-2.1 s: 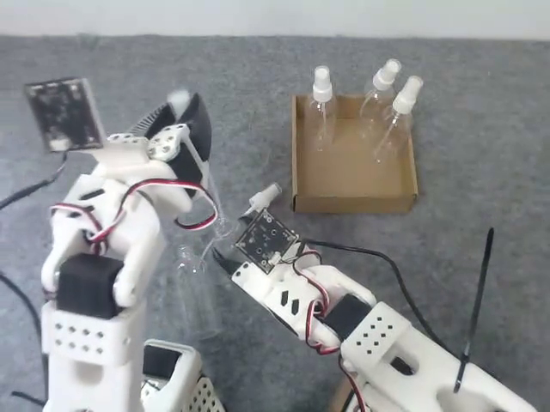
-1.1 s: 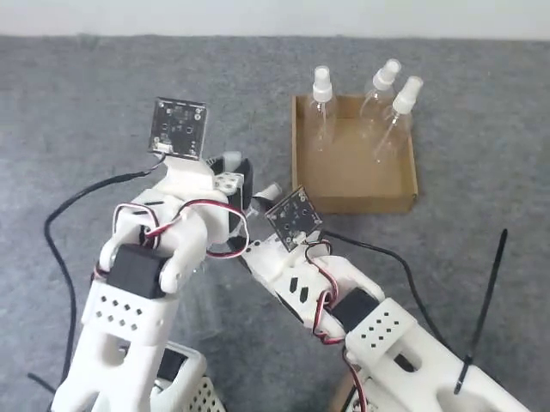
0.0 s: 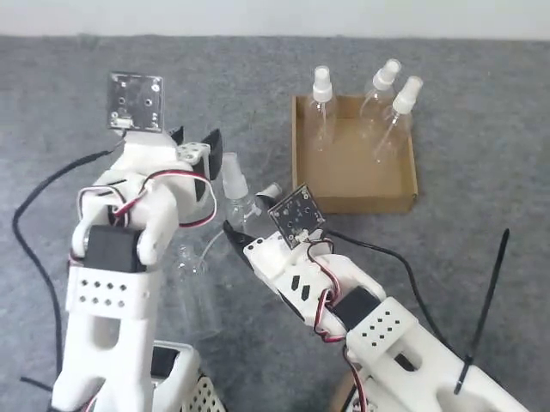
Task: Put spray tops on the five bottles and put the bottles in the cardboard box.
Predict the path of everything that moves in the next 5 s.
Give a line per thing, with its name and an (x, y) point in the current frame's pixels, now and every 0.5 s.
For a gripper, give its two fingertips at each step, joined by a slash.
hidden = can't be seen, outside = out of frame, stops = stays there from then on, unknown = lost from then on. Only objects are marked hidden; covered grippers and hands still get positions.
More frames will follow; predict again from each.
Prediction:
clear plastic bottle: (252, 235) (259, 233) (270, 190) (264, 162) (273, 169) (291, 169) (305, 164) (318, 159) (323, 157) stops
white spray top with tube: (235, 182) (242, 183) (255, 137) (250, 108) (267, 129) (292, 138) (306, 132) (320, 125) (326, 123) stops
left gripper: (183, 126)/(218, 129) (175, 141)/(212, 145) (185, 173)/(227, 181) (210, 190)/(258, 208) (214, 191)/(265, 209) (204, 190)/(247, 202) (192, 187)/(221, 194) (181, 185)/(196, 185) (177, 185)/(186, 183) stops
right gripper: (225, 221)/(257, 195) (229, 220)/(261, 194) (238, 176)/(276, 154) (234, 152)/(274, 135) (243, 158)/(283, 144) (263, 159)/(303, 147) (283, 157)/(318, 147) (302, 156)/(333, 147) (310, 155)/(339, 147) stops

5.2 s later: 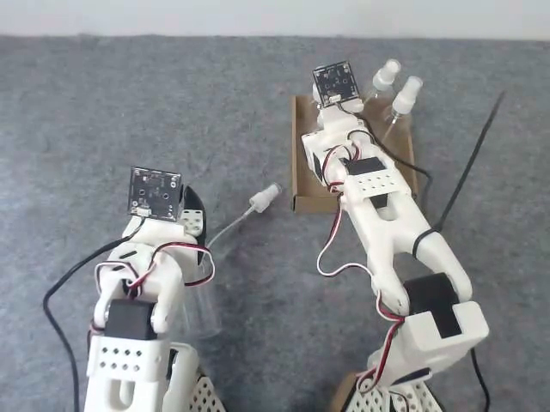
left gripper: (178, 185)/(187, 185) (178, 185)/(187, 185) (178, 185)/(187, 185) (178, 185)/(187, 185) (178, 185)/(187, 185) (178, 185)/(187, 185) (174, 185)/(184, 184) (156, 183)/(166, 181) (96, 182)/(108, 179) outside outside
right gripper: (310, 155)/(339, 147) (310, 155)/(342, 146) (308, 154)/(347, 144) (308, 153)/(350, 142) (307, 152)/(352, 141) (307, 148)/(351, 137) (306, 134)/(352, 124) (301, 131)/(347, 119) (252, 202)/(290, 181) (183, 292)/(221, 266) (177, 306)/(217, 282)

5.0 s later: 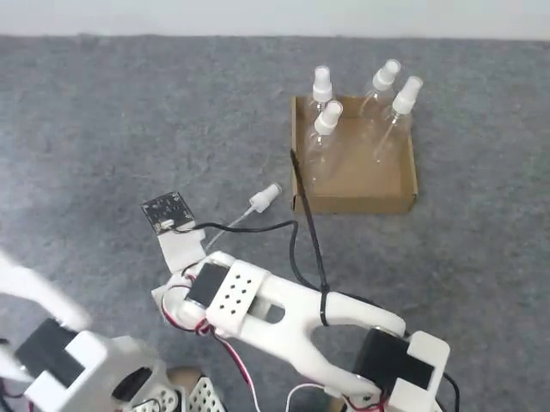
clear plastic bottle: hidden hidden (222, 242) (305, 213) (448, 215) (522, 252) (528, 250) (534, 248) stops
white spray top with tube: (253, 209) (253, 209) (253, 209) (253, 209) (253, 209) (252, 210) (250, 212) (248, 214) (233, 227) (222, 237) (222, 239)
left gripper: outside outside outside outside (147, 176)/(171, 178) (219, 179)/(243, 186) (229, 187)/(252, 194) (239, 195)/(261, 203) (229, 204)/(251, 210) (215, 212)/(238, 217) (212, 213)/(235, 217)
right gripper: (177, 306)/(217, 283) (181, 300)/(212, 283) (198, 265)/(228, 245) (288, 218)/(321, 200) (431, 215)/(464, 205) (505, 242)/(536, 245) (512, 241)/(541, 244) (518, 240)/(547, 243) stops

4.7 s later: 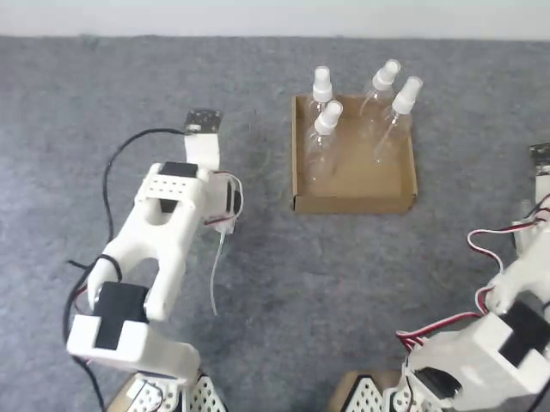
clear plastic bottle: (536, 247) (536, 247) (536, 247) (536, 247) (526, 257) (518, 257) (517, 254) (516, 251) (486, 208) (401, 191) (283, 227)
white spray top with tube: (222, 239) (222, 239) (211, 236) (198, 225) (187, 235) (188, 242) (188, 242) (188, 242) (183, 226) (170, 192) (156, 146)
left gripper: (211, 215)/(235, 221) (213, 211)/(235, 215) (208, 209)/(229, 213) (192, 191)/(212, 193) (178, 196)/(198, 197) (180, 203)/(201, 205) (180, 203)/(201, 205) (180, 203)/(201, 205) (174, 182)/(196, 181) (156, 144)/(179, 142) (131, 99)/(157, 96)
right gripper: (521, 239)/(548, 243) (521, 239)/(548, 243) (521, 239)/(548, 243) (521, 239)/(548, 243) (498, 257)/(541, 256) (491, 233)/(535, 233) (490, 240)/(532, 239) (490, 246)/(529, 244) (463, 206)/(501, 203) (378, 191)/(416, 180) (259, 227)/(295, 205)

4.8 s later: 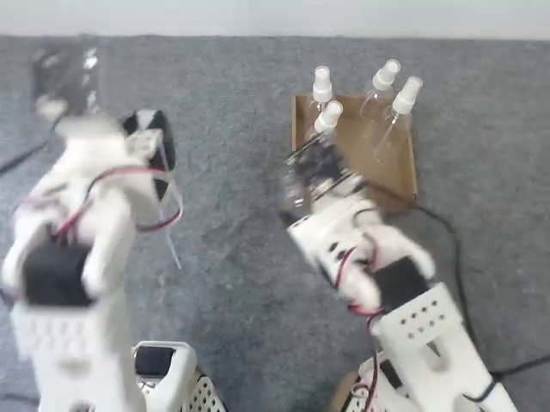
clear plastic bottle: (307, 215) (247, 245) (234, 252) (234, 253) (234, 253) (240, 246) (248, 237) (251, 234) (251, 234) (252, 235) (266, 219)
white spray top with tube: (156, 159) (155, 127) (159, 121) (164, 123) (169, 124) (195, 147) (226, 176) (230, 181) (230, 183) (230, 187) (249, 168)
left gripper: (136, 112)/(161, 110) (125, 80)/(152, 76) (129, 76)/(156, 72) (137, 79)/(162, 76) (145, 83)/(169, 79) (175, 111)/(198, 110) (210, 147)/(233, 148) (210, 149)/(238, 153) (202, 142)/(232, 147) (195, 136)/(224, 139) (167, 137)/(199, 139)
right gripper: (281, 214)/(320, 192) (227, 247)/(259, 223) (215, 254)/(246, 230) (215, 255)/(246, 230) (214, 256)/(246, 231) (219, 246)/(248, 215) (226, 234)/(251, 195) (225, 226)/(252, 190) (224, 223)/(253, 192) (223, 225)/(254, 197) (238, 206)/(273, 182)

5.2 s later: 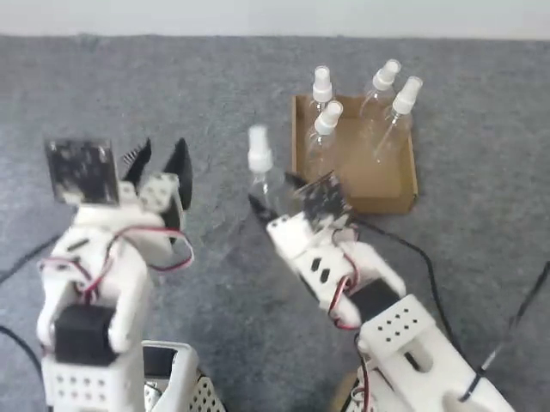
clear plastic bottle: (276, 208) (279, 148) (261, 163) (301, 176) (382, 167) (369, 166) (364, 167) stops
white spray top with tube: (261, 155) (268, 88) (249, 107) (295, 142) (386, 125) (371, 131) (366, 134) (366, 135) (366, 135) (368, 136) (370, 137)
left gripper: (149, 137)/(182, 137) (213, 186)/(260, 200) (215, 180)/(268, 206) (211, 180)/(267, 197) stops
right gripper: (248, 194)/(285, 173) (252, 134)/(295, 116) (235, 155)/(276, 137) (268, 165)/(314, 150) (369, 167)/(400, 160) (356, 169)/(386, 161) (352, 173)/(382, 165) (351, 173)/(381, 166) (351, 173)/(381, 166) (351, 175)/(384, 167) (351, 177)/(387, 167)

